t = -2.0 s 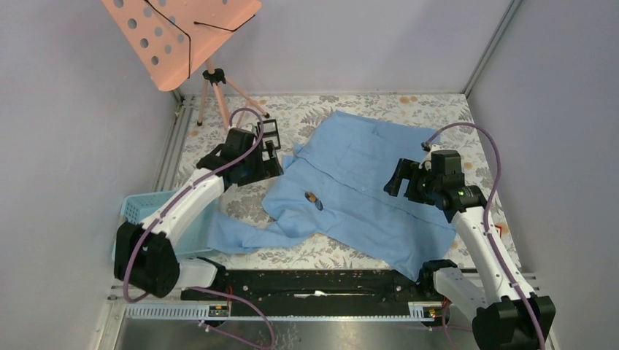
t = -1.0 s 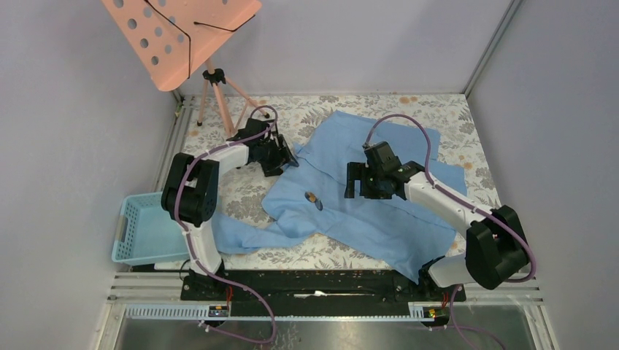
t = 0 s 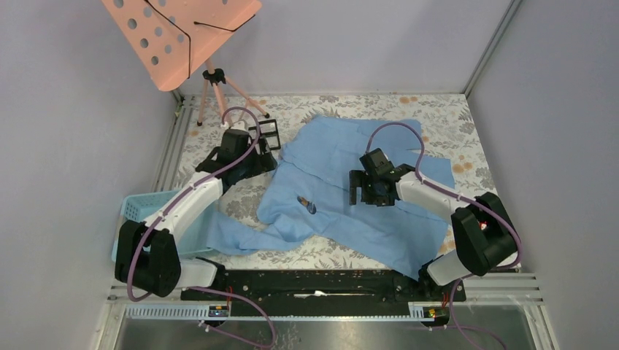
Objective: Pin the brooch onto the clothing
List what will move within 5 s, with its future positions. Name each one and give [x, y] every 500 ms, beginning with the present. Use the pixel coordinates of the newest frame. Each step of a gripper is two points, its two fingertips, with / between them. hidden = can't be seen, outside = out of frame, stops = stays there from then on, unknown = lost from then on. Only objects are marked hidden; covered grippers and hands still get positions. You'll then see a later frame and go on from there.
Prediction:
robot's left gripper: [253, 171]/[276, 163] [265, 174]/[281, 164] [286, 166]/[287, 166] [291, 178]/[292, 178] [298, 182]/[311, 186] [283, 159]/[309, 160] [278, 170]/[290, 168] [283, 175]/[293, 173] [292, 164]/[303, 164] [306, 167]/[315, 167] [303, 159]/[303, 159]
robot's right gripper: [352, 203]/[377, 204] [352, 190]/[378, 191] [355, 194]/[380, 195] [370, 194]/[397, 196] [380, 188]/[408, 192] [380, 189]/[409, 193] stops

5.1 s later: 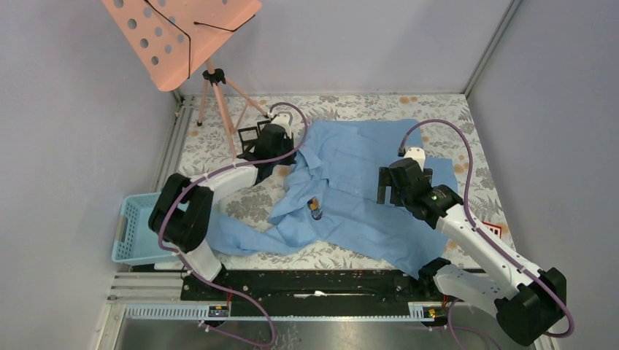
blue shirt: [356, 197] [351, 196] [346, 192] [345, 188] stops
orange round brooch: [312, 204] [305, 206] [301, 198] [298, 192] [296, 186] stops
dark blue round brooch: [316, 214] [311, 215] [308, 206] [306, 200] [303, 194] stops
robot's left gripper: [294, 153]/[295, 153] [264, 155]/[264, 155] [271, 136]/[272, 136] [272, 126]/[273, 126] [262, 121]/[282, 129] [257, 119]/[286, 122] [259, 206]/[288, 205] [256, 233]/[283, 229] [262, 237]/[290, 234] [272, 188]/[302, 187] [231, 170]/[261, 163]
robot's right gripper: [383, 193]/[412, 194] [377, 197]/[405, 198] [373, 205]/[401, 206] [370, 193]/[397, 197] [379, 184]/[405, 189] [383, 175]/[411, 181] [392, 180]/[420, 186] [395, 187]/[424, 194] [396, 190]/[425, 197] [404, 186]/[433, 191] [411, 184]/[440, 189]

